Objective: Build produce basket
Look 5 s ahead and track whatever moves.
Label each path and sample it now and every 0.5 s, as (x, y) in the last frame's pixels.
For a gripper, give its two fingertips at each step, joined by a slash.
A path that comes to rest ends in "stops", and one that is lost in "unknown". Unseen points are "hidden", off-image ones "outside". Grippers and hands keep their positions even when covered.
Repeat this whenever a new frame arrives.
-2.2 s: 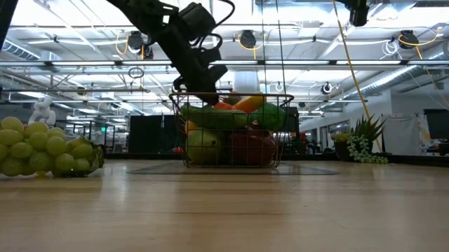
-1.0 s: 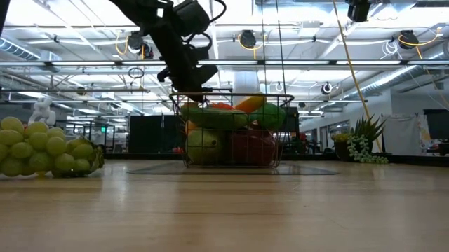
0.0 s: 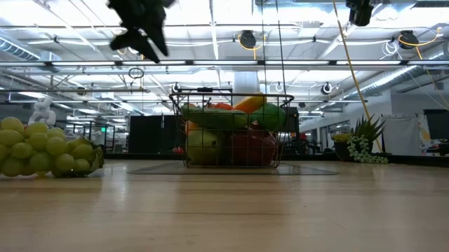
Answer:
robot's left gripper: (163, 65)/(172, 58) (94, 46)/(96, 33) outside outside outside outside outside outside outside outside outside
robot's right gripper: outside outside/(316, 2) outside/(309, 9) outside/(297, 18) outside/(304, 5) outside outside outside outside outside outside

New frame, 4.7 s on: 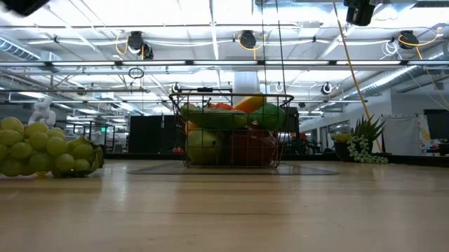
red grape bunch: hidden (109, 79) (189, 14) (202, 7) (224, 1) (218, 1) (215, 1) (212, 0) hidden hidden hidden

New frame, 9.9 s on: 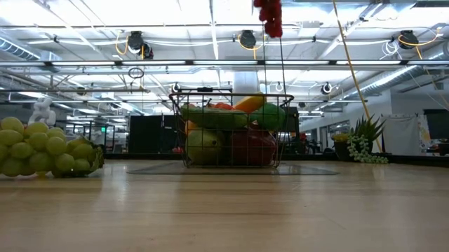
red grape bunch: (269, 8) (266, 35) (264, 63) (262, 90) (255, 92) (249, 95) (242, 97) stops
robot's left gripper: outside outside outside outside outside outside outside outside outside (113, 20)/(115, 7) (116, 69)/(117, 54)
robot's right gripper: outside (259, 16)/(259, 17) (264, 48)/(264, 48) (259, 60)/(259, 60) (236, 72)/(236, 72) (233, 66)/(239, 73) (228, 58)/(239, 75) (239, 18)/(248, 43) outside/(263, 9) outside/(281, 4) outside

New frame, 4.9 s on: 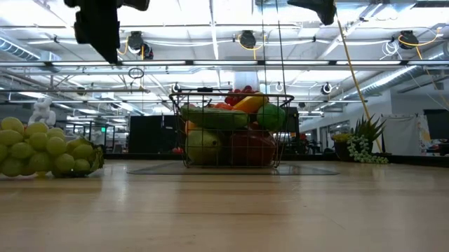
green grape bunch: (42, 150) (42, 150) (42, 150) (42, 150) (42, 149) (41, 144) (40, 140) (98, 89) (165, 15) hidden hidden
robot's left gripper: (113, 61)/(116, 47) (96, 106)/(86, 92) (109, 127)/(99, 120) (110, 141)/(101, 135) (107, 162)/(99, 158) (100, 164)/(96, 161) (93, 153)/(93, 152) (143, 81)/(143, 80) outside outside outside
robot's right gripper: outside/(288, 3) outside outside outside stops

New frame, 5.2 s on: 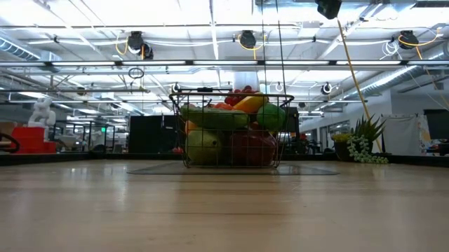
green grape bunch: hidden hidden hidden hidden hidden hidden hidden (239, 27) (236, 41) (233, 66) (226, 86)
robot's left gripper: outside outside outside outside outside outside outside outside (250, 36)/(251, 35) (246, 48)/(248, 47) (238, 66)/(240, 65)

